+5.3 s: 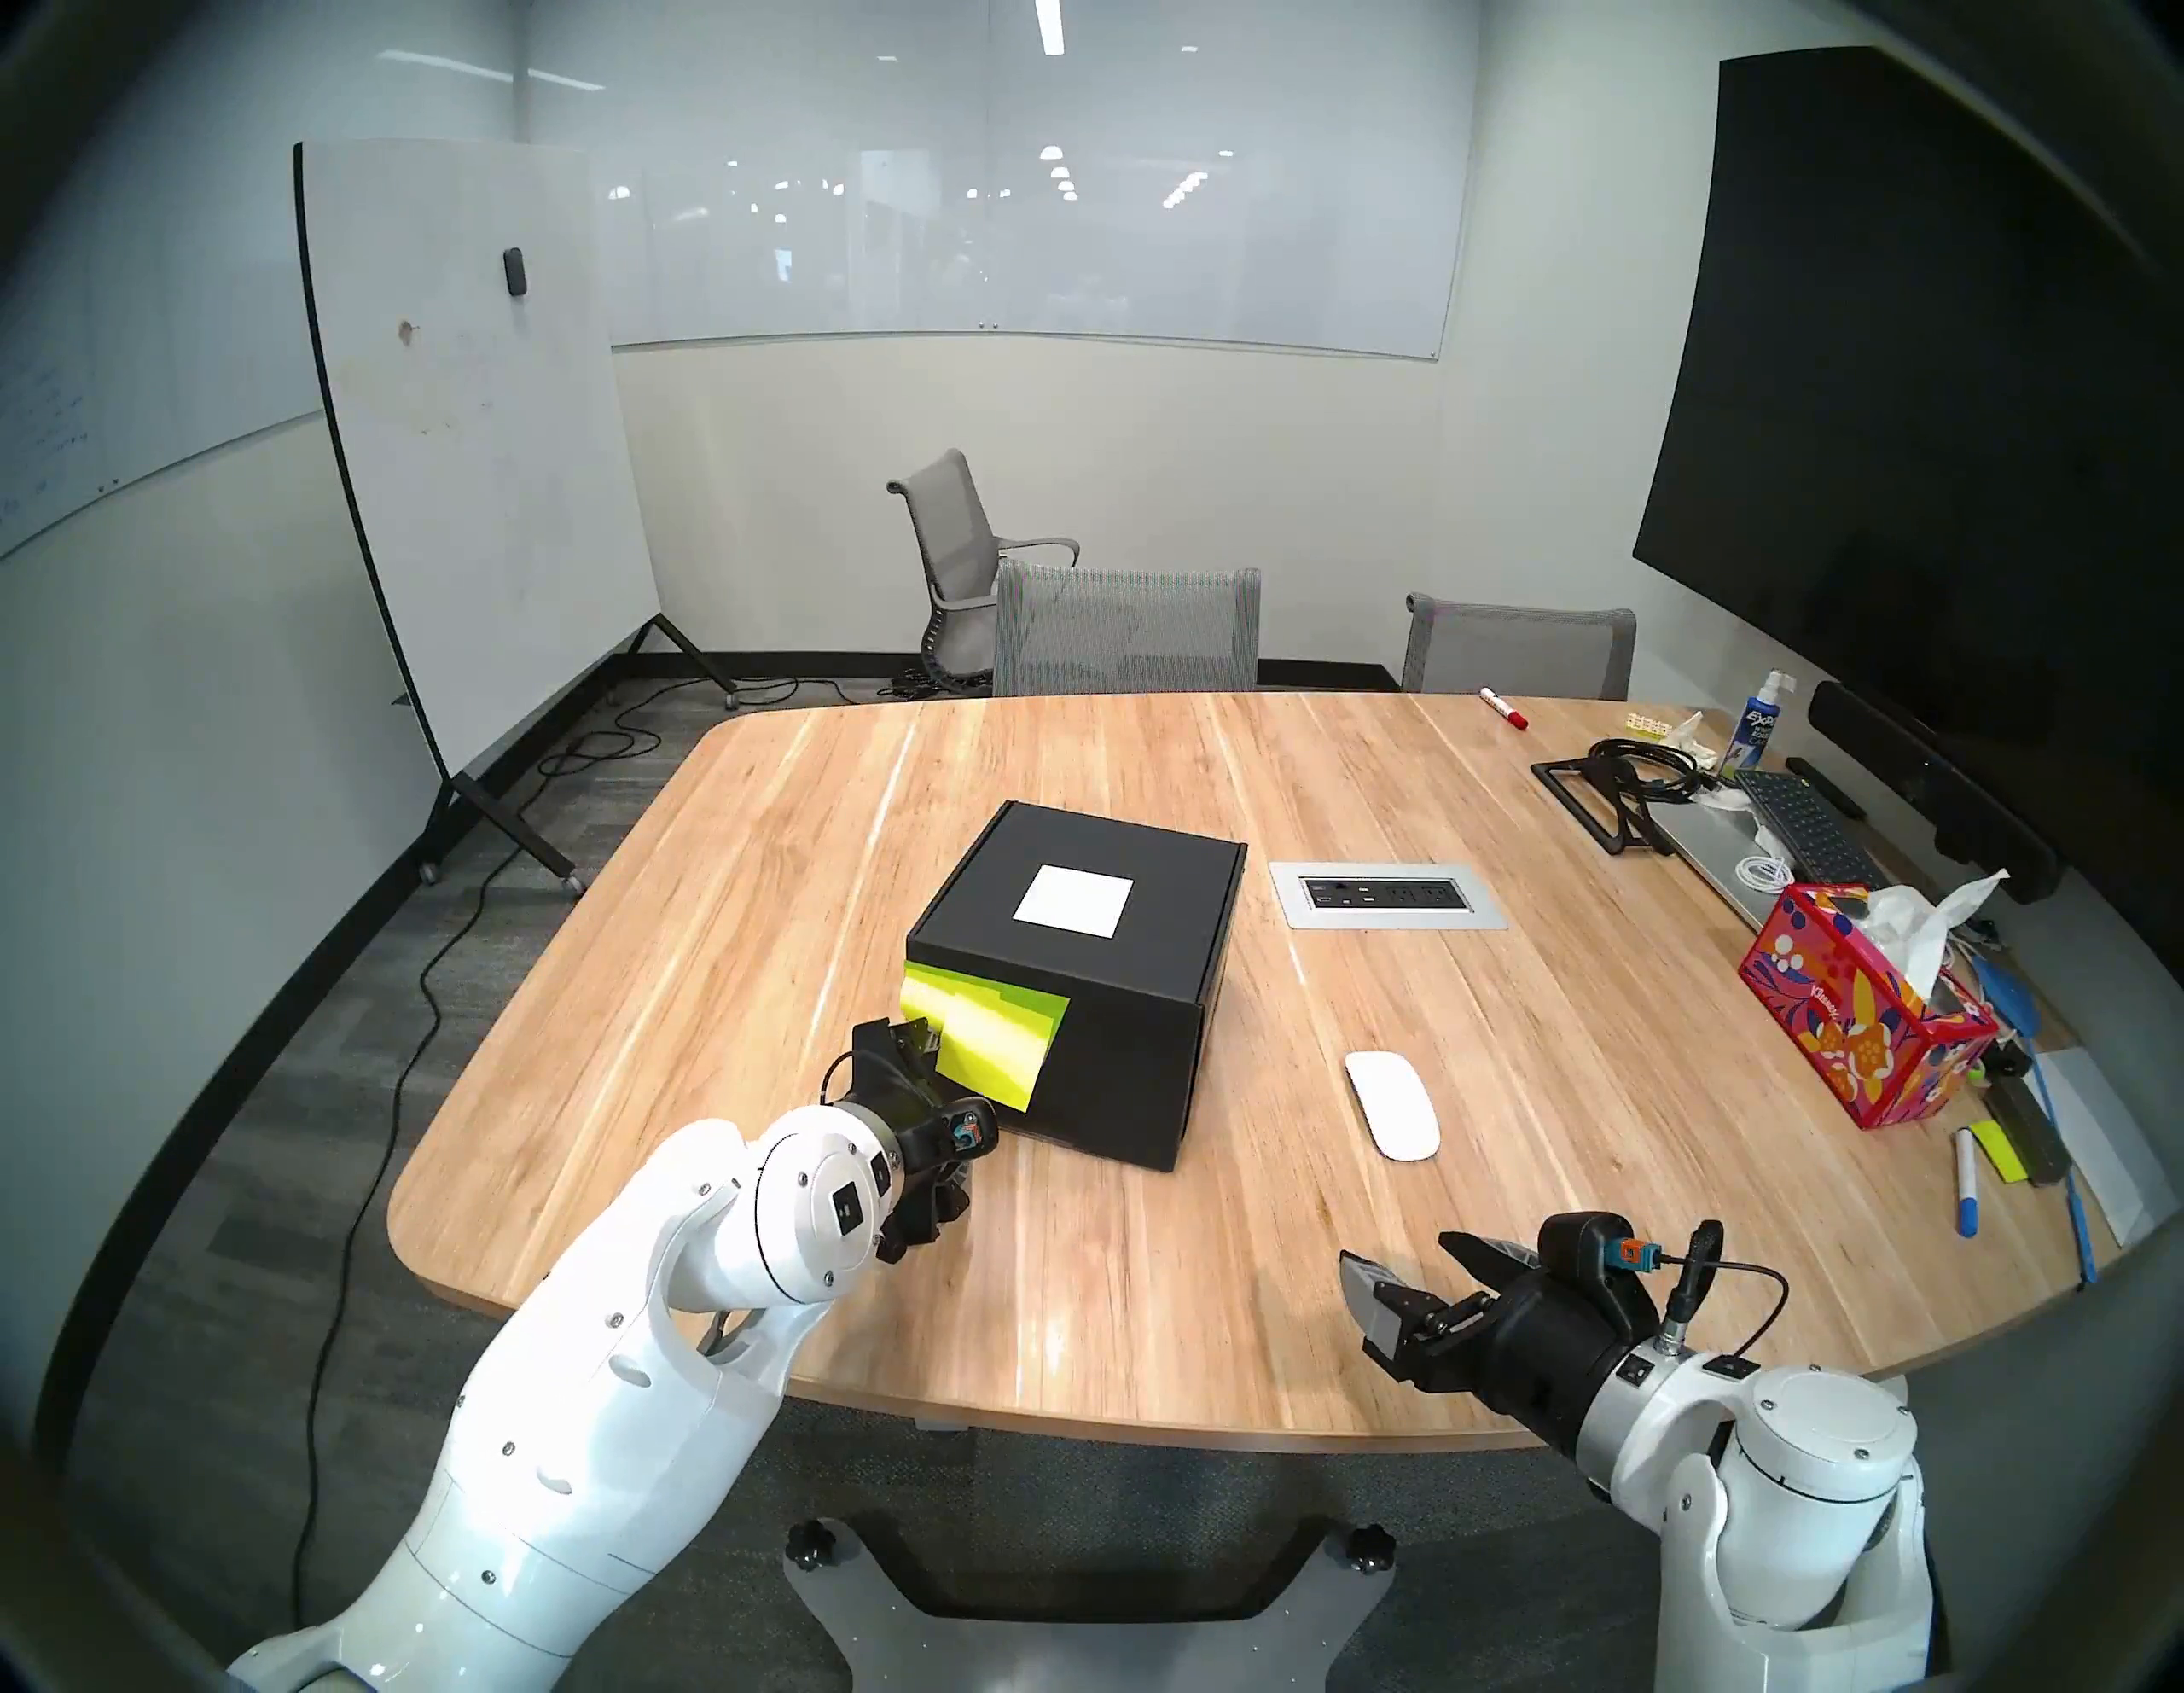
robot's left gripper: (946, 1047)/(970, 1141) (929, 1017)/(950, 1110) (887, 1028)/(905, 1120) (857, 1061)/(877, 1150) (846, 1067)/(872, 1150) (860, 1093)/(862, 1095) (849, 1085)/(851, 1087) (861, 1105)/(863, 1107) (873, 1116)/(875, 1117) (924, 1125)/(926, 1126) (906, 1090)/(908, 1091)

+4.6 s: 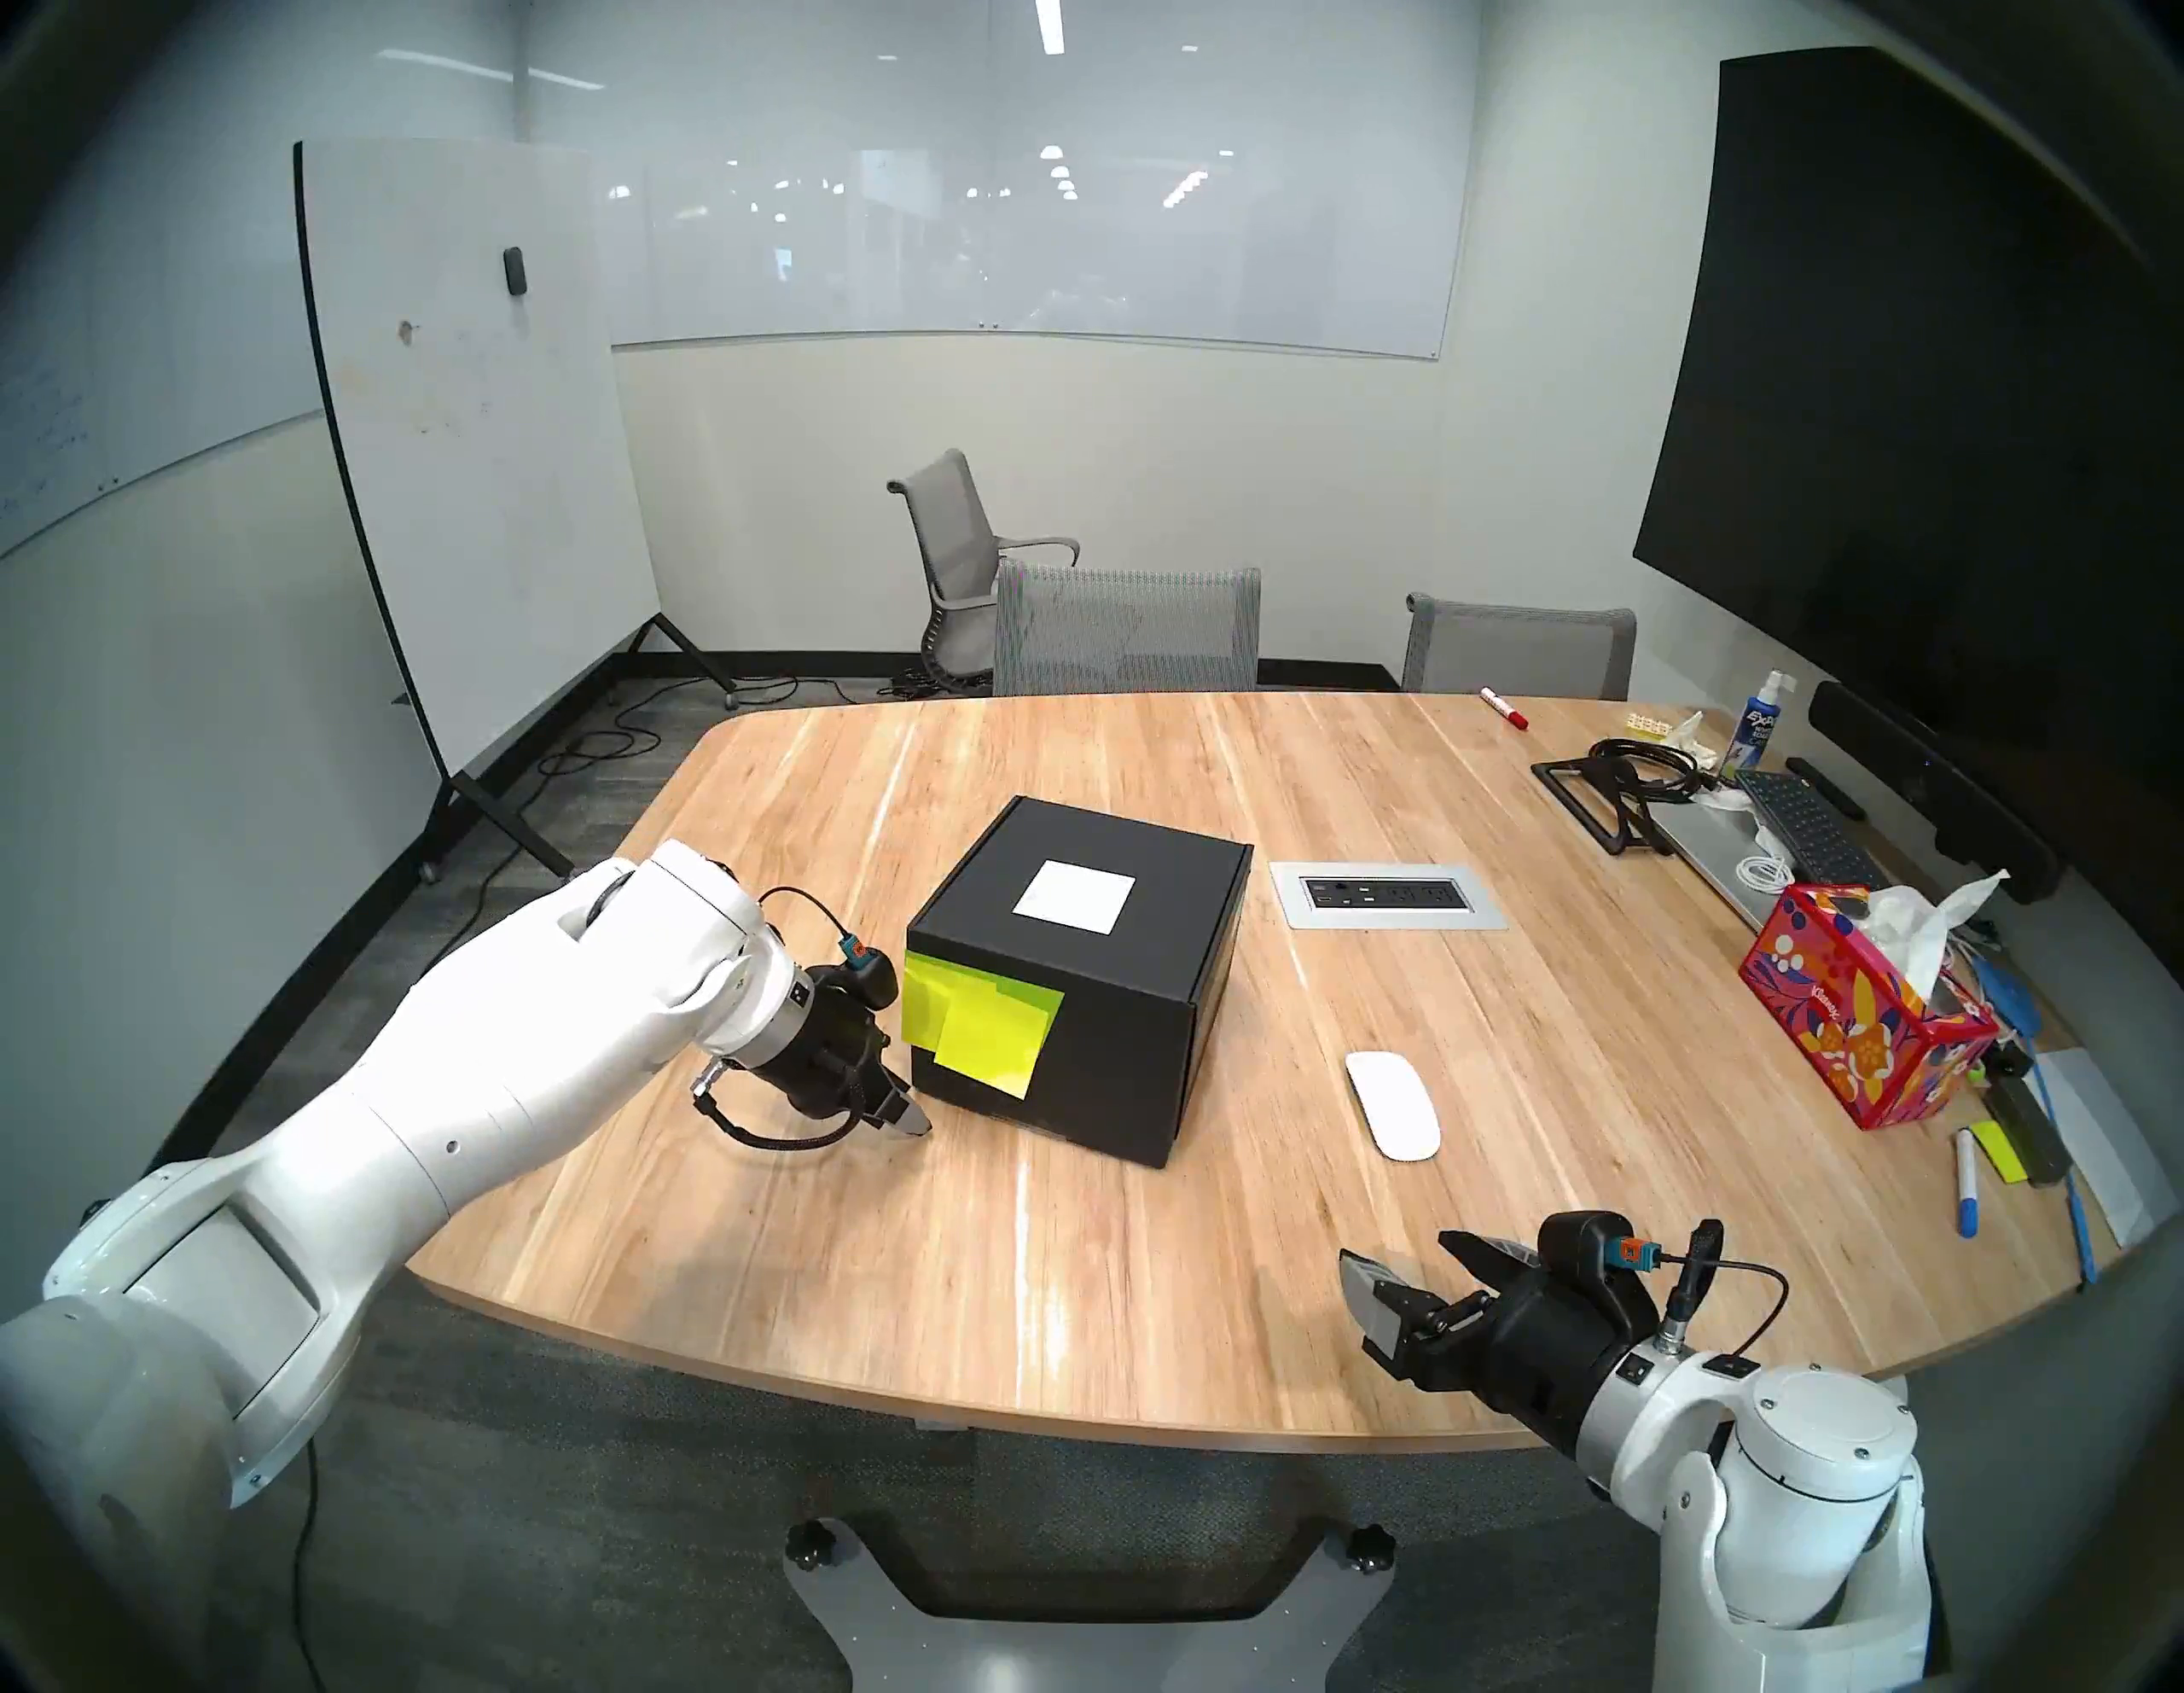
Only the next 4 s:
robot's left gripper: (928, 1122)/(930, 1123) (896, 1075)/(898, 1076) (869, 1044)/(871, 1045) (871, 1043)/(873, 1043) (878, 1039)/(880, 1039) (875, 1038)/(877, 1039) (875, 1038)/(877, 1038) (902, 1025)/(904, 1025) (901, 1004)/(902, 1004)

